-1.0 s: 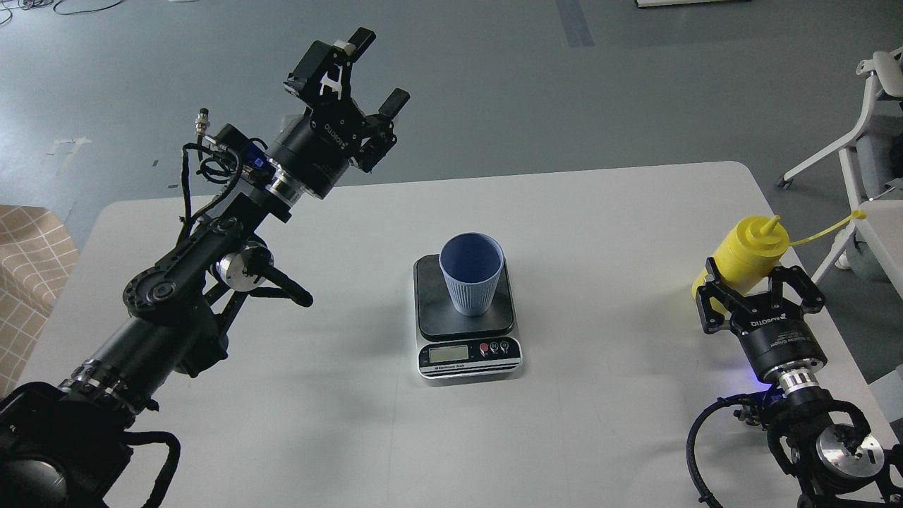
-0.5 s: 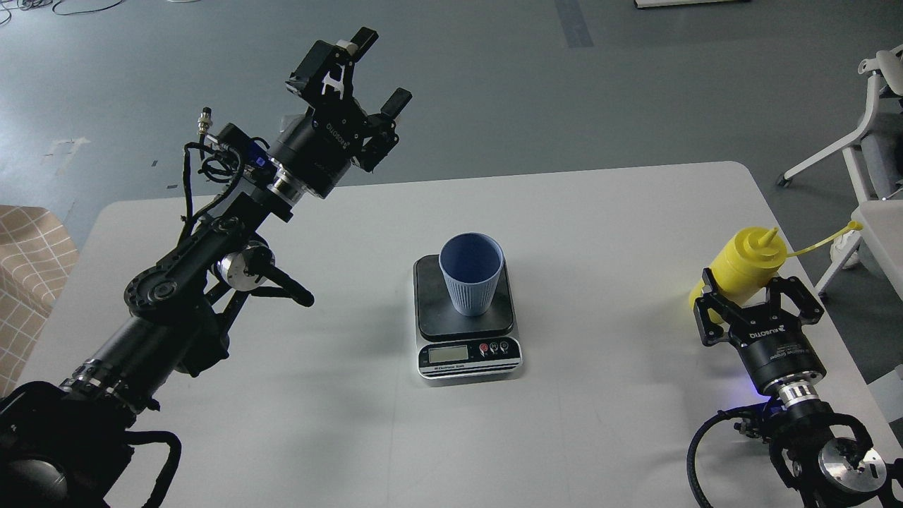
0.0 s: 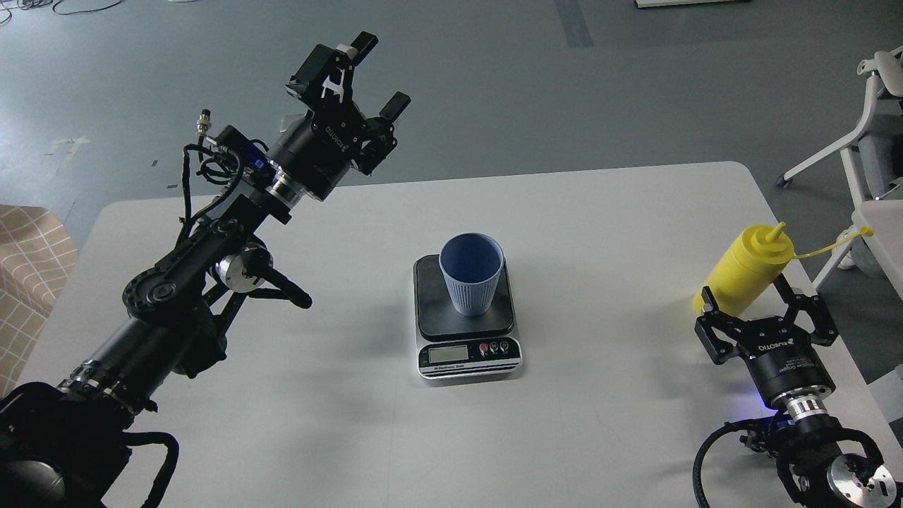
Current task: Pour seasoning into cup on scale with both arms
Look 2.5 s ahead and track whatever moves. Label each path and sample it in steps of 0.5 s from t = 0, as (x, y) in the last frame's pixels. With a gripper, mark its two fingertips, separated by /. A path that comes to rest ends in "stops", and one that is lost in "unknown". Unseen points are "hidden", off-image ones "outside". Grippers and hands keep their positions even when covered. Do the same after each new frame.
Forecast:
robot's left gripper: (369, 36)/(402, 92) (376, 36)/(411, 91) (376, 31)/(412, 87) (370, 18)/(407, 75) outside/(403, 52) outside/(383, 27)
robot's right gripper: (774, 279)/(709, 289) (820, 301)/(746, 311) outside/(883, 255) outside outside outside/(569, 18)

